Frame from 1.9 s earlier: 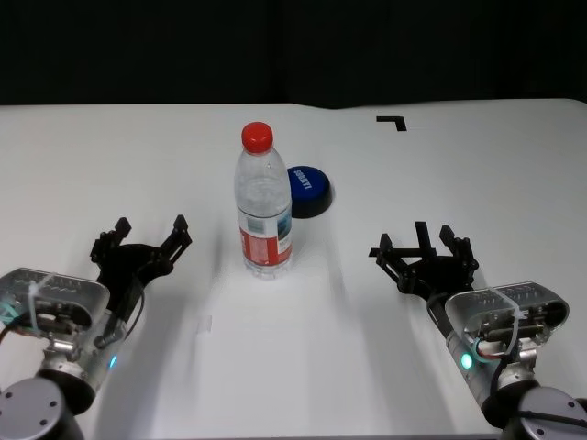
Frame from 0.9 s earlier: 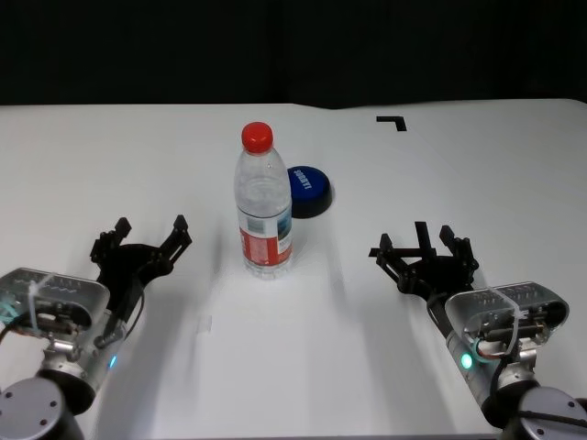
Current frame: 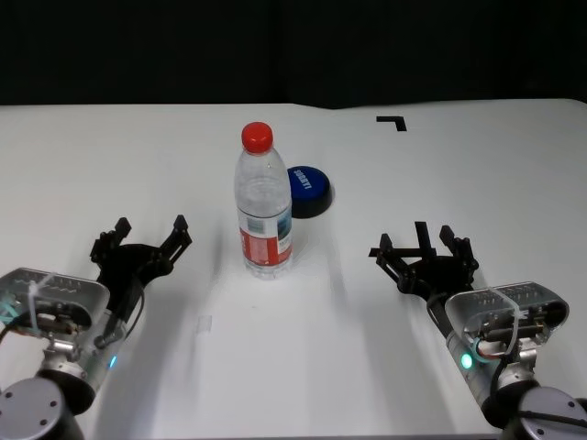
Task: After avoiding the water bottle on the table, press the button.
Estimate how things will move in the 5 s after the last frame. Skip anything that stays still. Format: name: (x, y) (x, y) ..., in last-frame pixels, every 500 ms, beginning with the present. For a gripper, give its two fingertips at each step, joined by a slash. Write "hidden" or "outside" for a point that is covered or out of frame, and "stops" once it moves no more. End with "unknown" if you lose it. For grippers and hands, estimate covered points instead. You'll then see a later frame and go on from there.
robot's left gripper: (104, 207)/(164, 215) (112, 200)/(172, 211) (117, 194)/(177, 210) (108, 197)/(170, 216) (102, 210)/(166, 229) (102, 224)/(166, 243) (121, 232)/(184, 253) (150, 228)/(209, 252) (160, 216)/(217, 242) (164, 210)/(220, 236) (169, 206)/(225, 232)

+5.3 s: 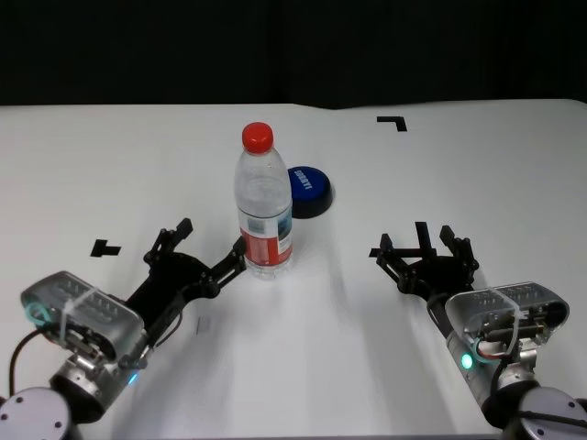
robot's left gripper: (172, 204)/(228, 230) (178, 200)/(233, 227) (183, 198)/(238, 224) (188, 195)/(242, 222) (191, 192)/(244, 219) (187, 194)/(241, 221) (170, 201)/(226, 227) (148, 208)/(206, 233) (116, 213)/(179, 234) (91, 221)/(156, 239) (84, 226)/(148, 244)

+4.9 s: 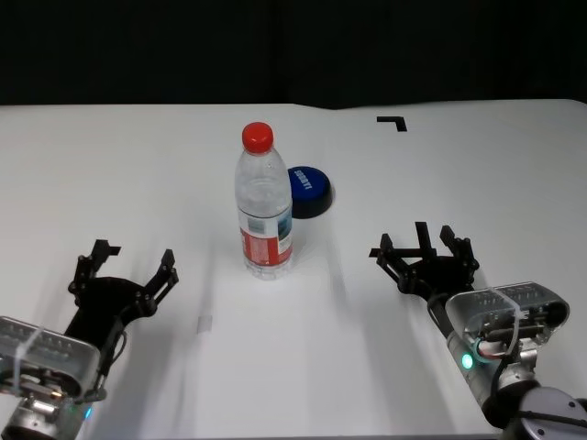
robot's left gripper: (84, 226)/(149, 244) (80, 216)/(144, 235) (76, 193)/(139, 214) (79, 171)/(140, 194) (89, 154)/(147, 179) (102, 142)/(157, 168) (118, 130)/(172, 158) (135, 124)/(186, 153) (150, 120)/(200, 149) (164, 115)/(212, 145) (174, 111)/(222, 141)

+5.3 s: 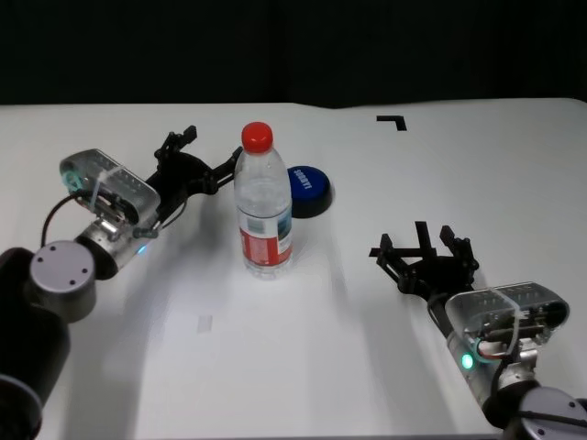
robot's left gripper: (181, 109)/(228, 139) (191, 107)/(237, 137) (198, 106)/(244, 136) (195, 104)/(241, 134) (180, 103)/(227, 132) (153, 104)/(204, 133) (129, 114)/(183, 142) (112, 128)/(170, 155) (98, 140)/(158, 165) (86, 154)/(149, 177) (73, 169)/(138, 190)

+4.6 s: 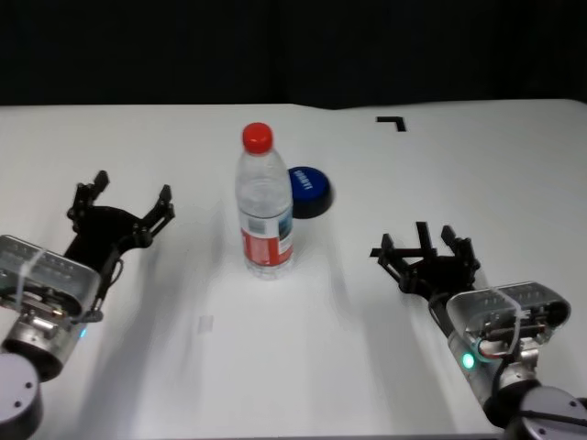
robot's left gripper: (84, 157)/(147, 180) (69, 173)/(136, 193) (59, 187)/(128, 204) (58, 199)/(127, 214) (59, 209)/(128, 223) (61, 215)/(130, 228) stops
robot's right gripper: (385, 229)/(442, 223) (385, 229)/(442, 223) (385, 229)/(442, 223) (385, 229)/(442, 223) (385, 229)/(442, 223) (385, 229)/(442, 223) (385, 229)/(442, 223) (385, 229)/(442, 223) (385, 229)/(442, 223) (385, 223)/(443, 216) (386, 200)/(445, 190)

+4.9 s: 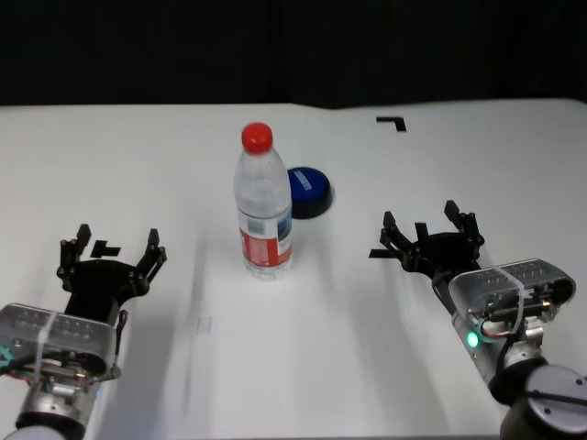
robot's right gripper: (386, 206)/(445, 196) (384, 181)/(442, 168) (376, 166)/(433, 150) (364, 159)/(420, 142) (357, 152)/(411, 133) (352, 145)/(405, 126) (345, 143)/(397, 123) (335, 140)/(386, 120) (328, 139)/(378, 120) (321, 140)/(370, 121) (315, 140)/(363, 120)

